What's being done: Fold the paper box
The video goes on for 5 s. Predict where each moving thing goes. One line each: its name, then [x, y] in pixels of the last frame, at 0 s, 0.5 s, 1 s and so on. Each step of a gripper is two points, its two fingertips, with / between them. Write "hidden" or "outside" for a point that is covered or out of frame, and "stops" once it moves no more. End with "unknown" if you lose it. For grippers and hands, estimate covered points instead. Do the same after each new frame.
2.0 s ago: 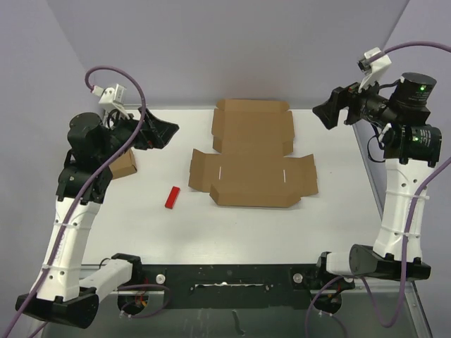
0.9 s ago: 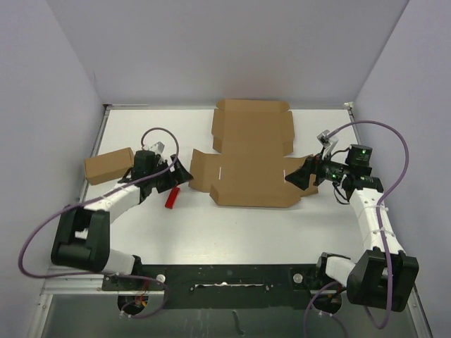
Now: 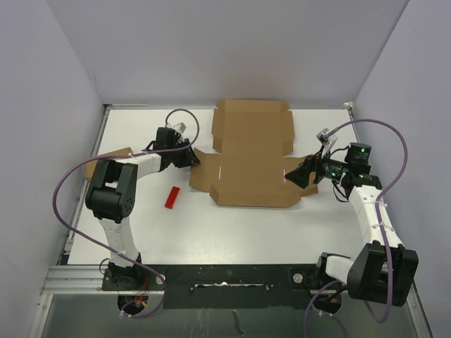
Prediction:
flat unfolded cardboard box: [253, 158] [254, 178] [254, 210] [247, 191] [247, 189] [247, 189] [247, 189] [247, 188] [247, 186] [244, 181] [241, 177]
robot's left gripper: [196, 163]/[199, 162] [198, 172]/[198, 173] [207, 176]/[208, 176] [209, 150]/[210, 152] [212, 118]/[225, 125] [231, 128]/[241, 128] [240, 142]/[247, 142] [247, 144]/[247, 144] [247, 139]/[247, 139] [242, 133]/[242, 133] [234, 132]/[235, 132]
robot's right gripper: [286, 175]/[299, 165] [290, 174]/[303, 165] [314, 169]/[334, 171] [314, 170]/[332, 173] [313, 169]/[329, 172] [311, 170]/[327, 173] [311, 170]/[326, 173] [311, 170]/[326, 173] [311, 169]/[326, 172] [310, 169]/[324, 170] [309, 168]/[322, 168]

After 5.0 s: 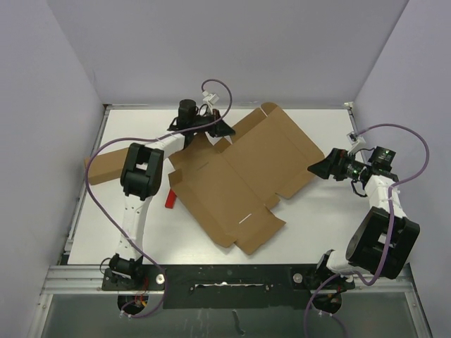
flat unfolded cardboard box: [241, 177] [241, 176] [240, 175] [241, 175] [242, 175] [249, 171] [255, 169] [256, 168] [256, 167] [254, 169] [249, 174]
robot's left gripper: [234, 132]/[235, 132] [233, 131]/[234, 131] [234, 127]/[234, 127] [236, 127]/[236, 127] [237, 127]/[237, 127] [228, 125]/[232, 128] [199, 144]/[210, 149] [186, 175]/[200, 177] [184, 180]/[197, 179] [186, 182]/[197, 181] [190, 179]/[200, 178]
robot's right gripper: [309, 168]/[322, 168] [312, 169]/[324, 172] [315, 156]/[325, 158] [310, 157]/[315, 157] [311, 158]/[312, 158] [313, 155]/[314, 155] [317, 156]/[318, 156] [318, 155]/[318, 154] [317, 155]/[318, 155] [311, 155]/[311, 155] [308, 157]/[308, 157]

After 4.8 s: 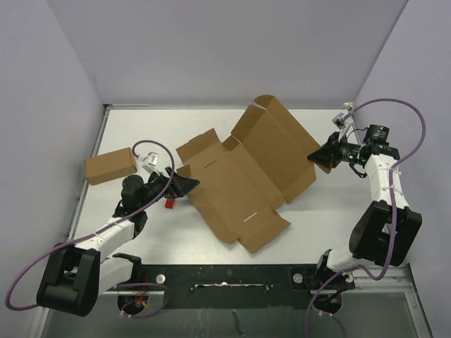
flat unfolded cardboard box: [249, 173] [248, 175] [246, 165] [246, 150] [247, 139] [247, 132] [247, 126] [248, 121] stops
robot's left gripper: [188, 182]/[198, 181] [192, 174]/[201, 174] [193, 156]/[200, 157] [181, 131]/[184, 131] [190, 98]/[192, 100] [196, 98]/[197, 102] [197, 97]/[197, 102] [203, 100]/[202, 108] [203, 95]/[203, 105] [203, 96]/[203, 110] [210, 102]/[209, 114]
robot's right gripper: [309, 157]/[309, 156] [307, 158]/[308, 158] [310, 147]/[310, 146] [313, 132]/[314, 131] [317, 122]/[318, 121] [314, 122]/[315, 120] [316, 115]/[317, 113] stops

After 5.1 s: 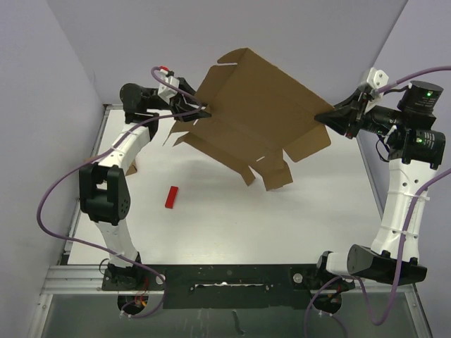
flat unfolded cardboard box: [249, 118] [247, 120] [249, 120] [251, 113] [252, 106] [254, 98] [255, 97] [256, 97] stops
robot's left gripper: [212, 106]/[211, 114] [212, 111]/[212, 112] [209, 100]/[208, 115] [155, 102]/[161, 105] [155, 133]/[158, 130] [162, 127]/[164, 123] [161, 120]/[161, 114] [168, 124]/[166, 119] [170, 126]/[168, 120] [171, 126]/[170, 120] [174, 120]/[172, 116]
robot's right gripper: [315, 115]/[316, 113] [315, 114]/[316, 113] [315, 116]/[315, 114] [318, 115]/[319, 114] [323, 105]/[323, 103] [324, 101]/[325, 99] [326, 98]/[327, 96] [329, 97]/[330, 95] [332, 96]/[333, 94] stops

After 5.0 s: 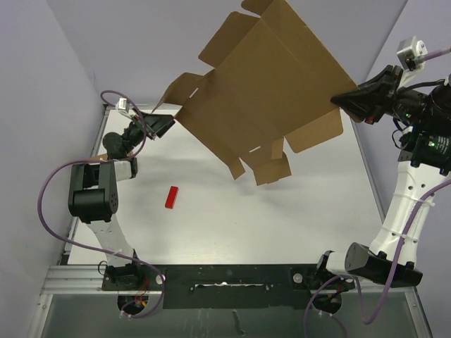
flat unfolded cardboard box: [259, 95] [259, 92] [263, 92] [266, 92] [265, 95] [266, 94] [267, 93] stops
robot's left gripper: [174, 120]/[172, 116] [177, 116]/[175, 113] [153, 115]/[153, 112] [162, 100]/[162, 99] [166, 106]/[166, 104] [172, 111]/[171, 109] [177, 112]/[176, 110] [181, 111]/[180, 110] [186, 110]/[185, 110] stops
robot's right gripper: [333, 96]/[334, 95] [333, 96]/[334, 94] [340, 94]/[340, 92] [341, 94]/[342, 93] [342, 95]/[342, 93] stops

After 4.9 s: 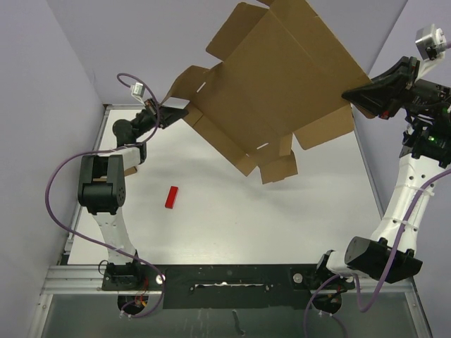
flat unfolded cardboard box: [271, 91] [268, 94] [271, 97] [268, 102] [250, 112] [243, 119] [241, 119] [242, 118] [244, 121] [251, 118] [255, 125]
robot's left gripper: [187, 111]/[187, 111] [180, 117]/[180, 116] [157, 130]/[163, 131] [160, 74]/[176, 90] [197, 63]/[207, 88] [212, 81]/[212, 82] [206, 83]/[207, 84] [206, 83]/[206, 84] [204, 82]/[205, 85] [162, 110]/[166, 112] [164, 129]/[169, 131]
robot's right gripper: [344, 92]/[344, 90] [343, 94]/[343, 92] [339, 103]/[339, 102] [327, 113]/[327, 112] [310, 117]/[311, 116] [306, 120]/[306, 119] [302, 125]/[304, 120] [301, 119]/[303, 116] [303, 118]/[304, 117] [309, 117]/[310, 116] [309, 117]/[309, 116]

